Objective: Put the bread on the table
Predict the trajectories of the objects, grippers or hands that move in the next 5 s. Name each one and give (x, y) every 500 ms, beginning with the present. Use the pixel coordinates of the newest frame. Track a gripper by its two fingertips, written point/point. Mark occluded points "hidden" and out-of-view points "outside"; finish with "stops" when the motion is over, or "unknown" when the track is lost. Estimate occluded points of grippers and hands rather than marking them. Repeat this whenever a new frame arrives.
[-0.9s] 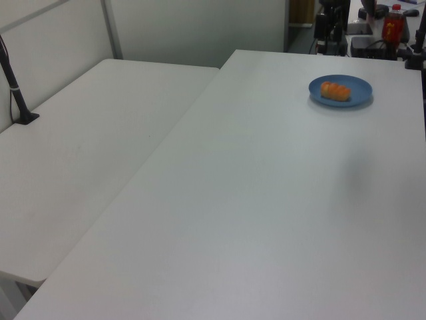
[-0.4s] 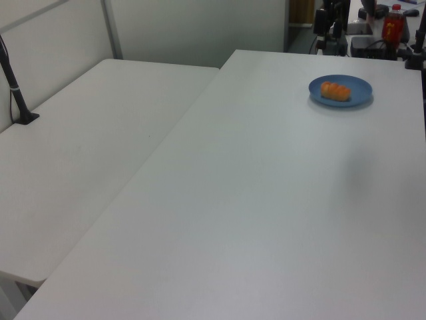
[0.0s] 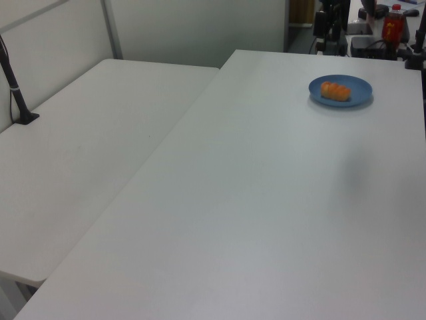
golden bread roll: (335, 91) (335, 91) (335, 91) (335, 91) (335, 91) (335, 91) (335, 91) (336, 89) (342, 71) (339, 59) (327, 63)
gripper: (334, 40)/(321, 51) (335, 38)/(323, 49) (351, 27)/(341, 37) (347, 49)/(337, 60) (346, 68)/(335, 79) (338, 84)/(328, 96) (338, 90)/(332, 98) (337, 92)/(335, 93) (343, 74)/(342, 75) (339, 62)/(338, 63) (325, 65)/(325, 66)

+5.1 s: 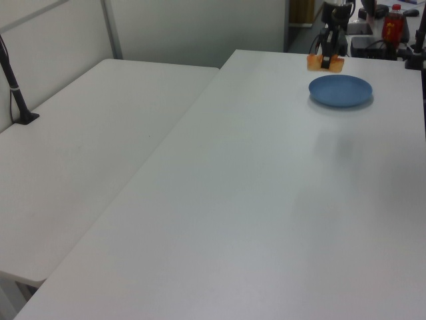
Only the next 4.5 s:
golden bread roll: (325, 63) (322, 110) (320, 148) (325, 157) (326, 158) (329, 158) stops
gripper: (324, 69)/(324, 70) (323, 117)/(323, 119) (322, 152)/(322, 154) (326, 164)/(326, 166) (326, 161)/(326, 172) (326, 153)/(326, 172) (331, 151)/(327, 170) (334, 143)/(324, 161) (331, 95)/(323, 110) (343, 46)/(333, 56)

